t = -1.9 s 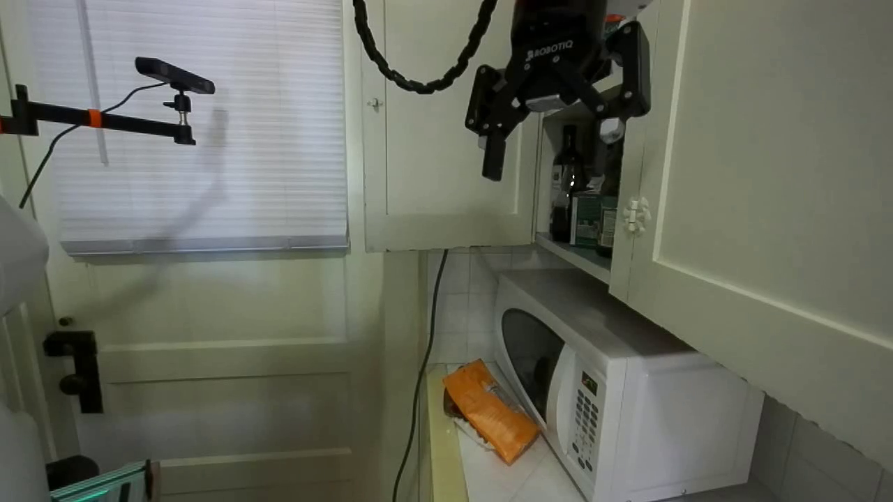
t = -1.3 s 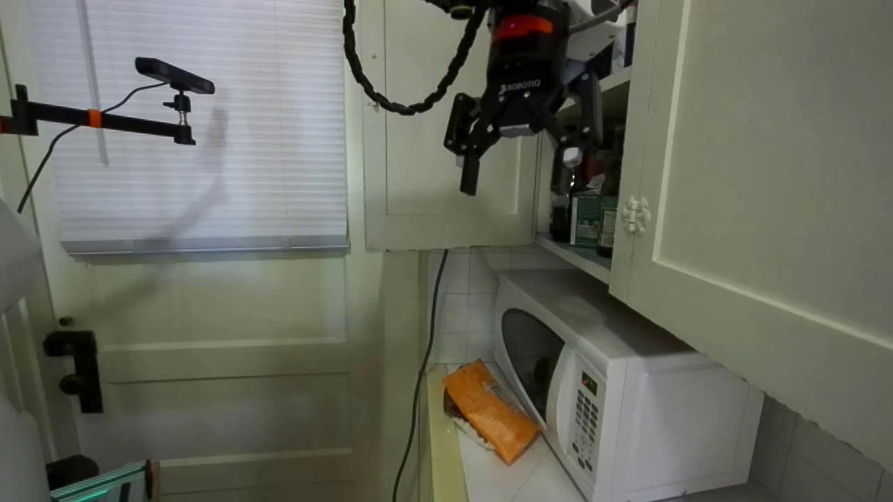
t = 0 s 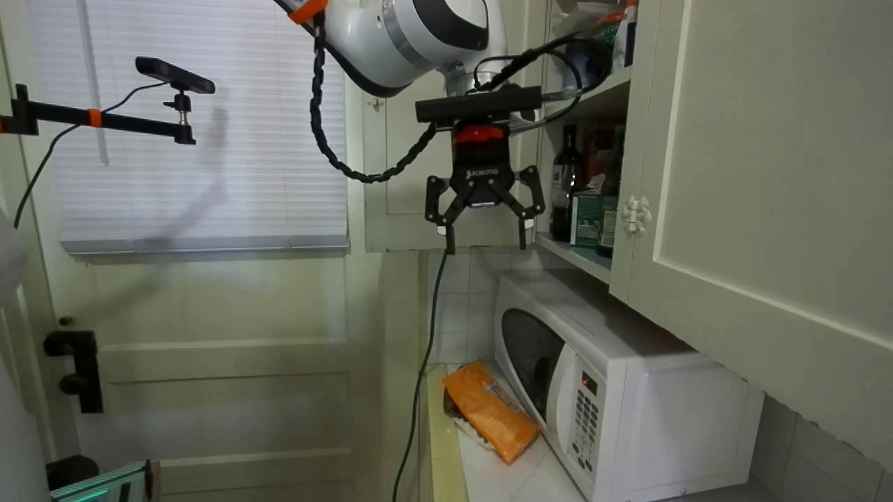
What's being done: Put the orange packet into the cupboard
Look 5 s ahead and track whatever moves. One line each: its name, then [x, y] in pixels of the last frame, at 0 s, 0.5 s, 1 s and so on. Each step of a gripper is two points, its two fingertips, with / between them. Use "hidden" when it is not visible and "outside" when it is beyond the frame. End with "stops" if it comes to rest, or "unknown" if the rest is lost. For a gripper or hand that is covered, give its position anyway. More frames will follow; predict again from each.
gripper: [523, 251]/[457, 256] [525, 247]/[467, 263] [510, 273]/[460, 293] [489, 295]/[446, 321] [489, 311]/[445, 339] [489, 308]/[448, 338] [481, 330]/[443, 360] [477, 348]/[442, 376] [479, 344]/[445, 372] [473, 356]/[439, 381] [479, 370]/[452, 392]

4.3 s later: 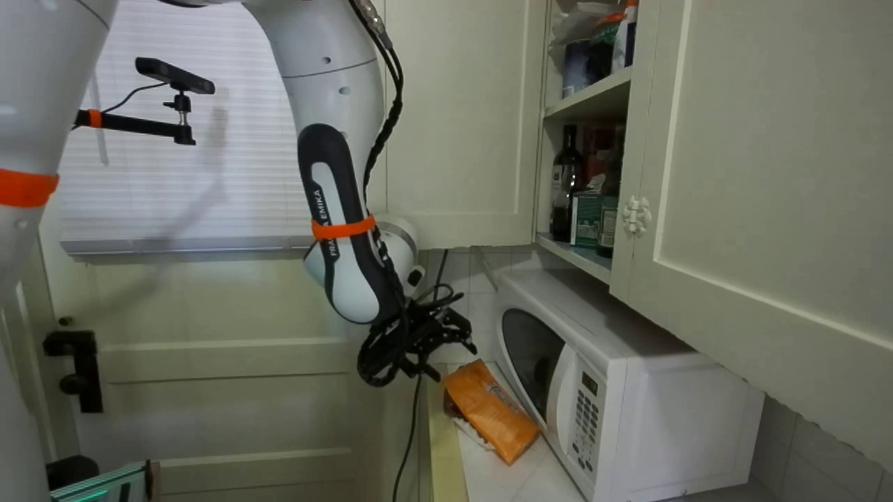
orange packet: [491, 411] [491, 411] [491, 411] [491, 411] [491, 411] [492, 412] [490, 405] [486, 393] [482, 381] [478, 355] [480, 286]
gripper: [474, 350]/[441, 376] [475, 366]/[443, 391] [481, 374]/[459, 395] [478, 384]/[464, 399] [477, 390]/[468, 399] [471, 399]/[466, 404] [468, 404]/[468, 405] [469, 391]/[469, 392] [469, 364]/[468, 364] [468, 335]/[468, 336] [470, 269]/[470, 269]

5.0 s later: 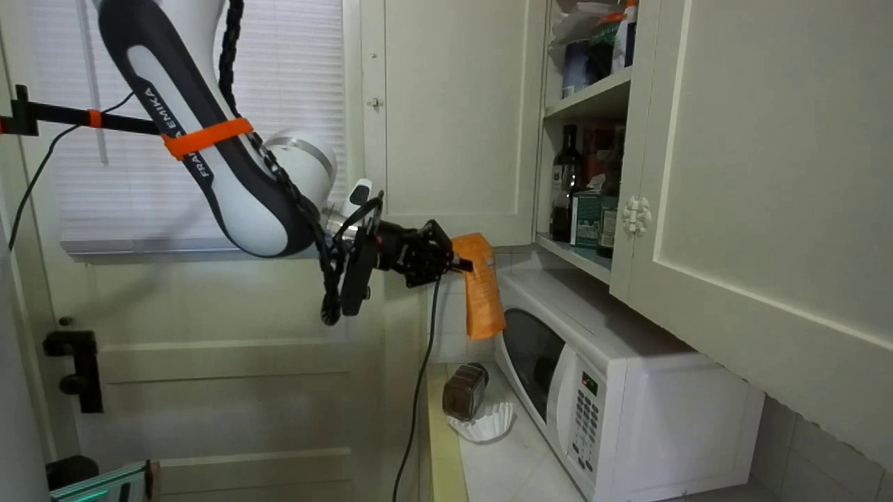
orange packet: [480, 286] [497, 196] [511, 139] [524, 85] hidden hidden hidden hidden hidden hidden hidden
gripper: [470, 269]/[470, 269] [486, 171]/[485, 172] [484, 138]/[483, 139] [500, 77]/[500, 78] outside outside outside outside outside outside outside

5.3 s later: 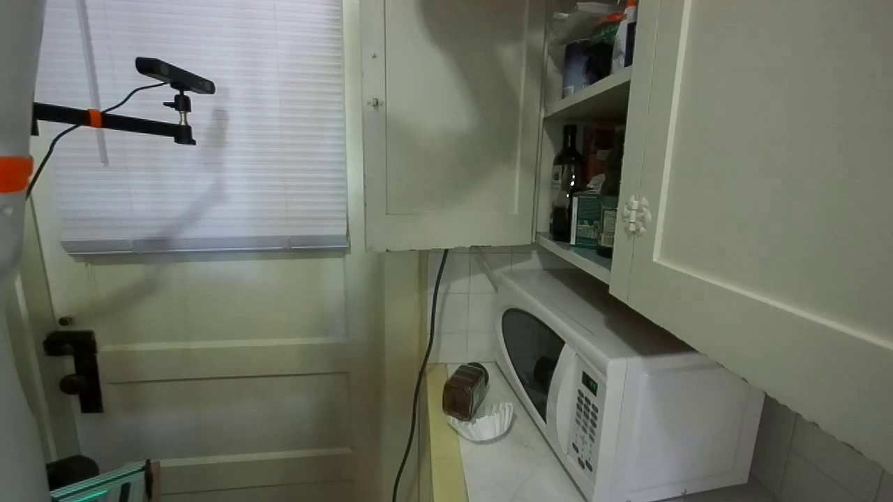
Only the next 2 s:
gripper: outside outside outside outside outside/[405, 1]

